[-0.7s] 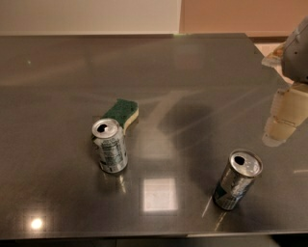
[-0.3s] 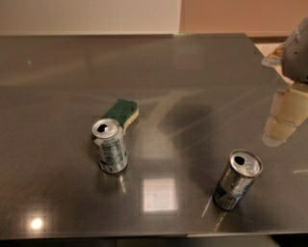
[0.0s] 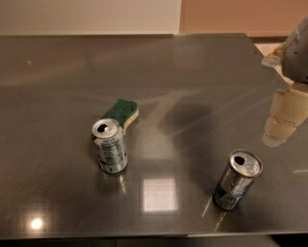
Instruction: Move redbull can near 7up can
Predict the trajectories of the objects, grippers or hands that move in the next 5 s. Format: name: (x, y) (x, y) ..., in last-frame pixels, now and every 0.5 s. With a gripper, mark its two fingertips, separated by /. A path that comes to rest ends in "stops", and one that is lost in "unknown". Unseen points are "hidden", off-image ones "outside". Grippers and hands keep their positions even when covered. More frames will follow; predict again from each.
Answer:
slim silver and blue Red Bull can: (237, 179) (237, 179) (237, 179) (237, 179) (237, 179) (237, 179) (237, 179) (237, 179) (234, 179) (227, 173) (209, 153)
robot gripper: (263, 62)/(269, 143) (260, 62)/(269, 143) (248, 72)/(269, 156) (231, 87)/(269, 175) (216, 103)/(268, 200) (215, 114)/(270, 214) (218, 118)/(274, 220) (219, 128)/(263, 214) (218, 143)/(246, 201) (213, 151)/(227, 183) (196, 131)/(207, 159)

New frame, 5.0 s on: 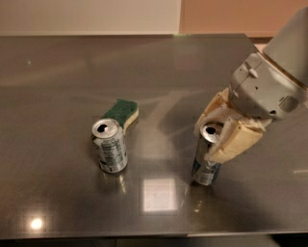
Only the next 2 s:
slim silver and blue Red Bull can: (209, 153) (174, 137) (152, 135) (141, 139) (140, 142)
robot gripper: (196, 131)/(207, 159) (162, 113)/(169, 140) (140, 112)/(146, 136) (128, 118)/(135, 140) (126, 123)/(132, 144)

